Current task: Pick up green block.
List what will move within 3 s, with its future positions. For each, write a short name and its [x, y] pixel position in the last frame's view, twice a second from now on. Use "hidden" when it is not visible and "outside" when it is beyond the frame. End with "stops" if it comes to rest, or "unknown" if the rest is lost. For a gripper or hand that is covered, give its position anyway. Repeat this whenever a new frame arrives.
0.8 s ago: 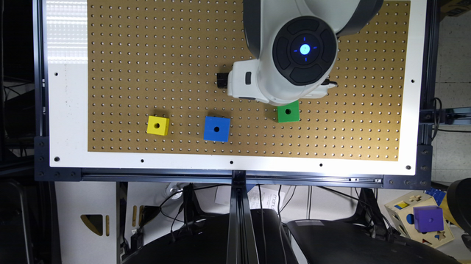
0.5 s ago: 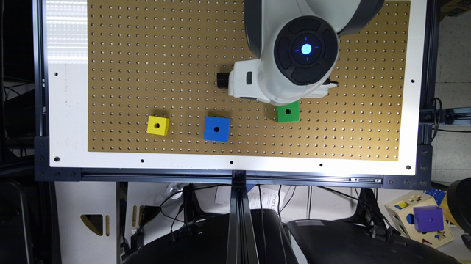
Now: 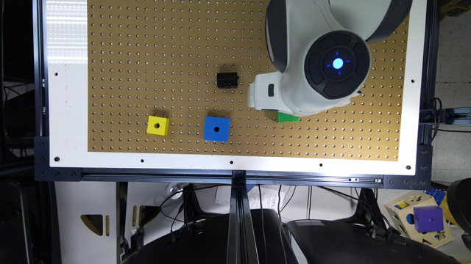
gripper: [286, 104] [286, 105] [290, 114] [293, 115] [291, 114] [292, 114] [296, 112]

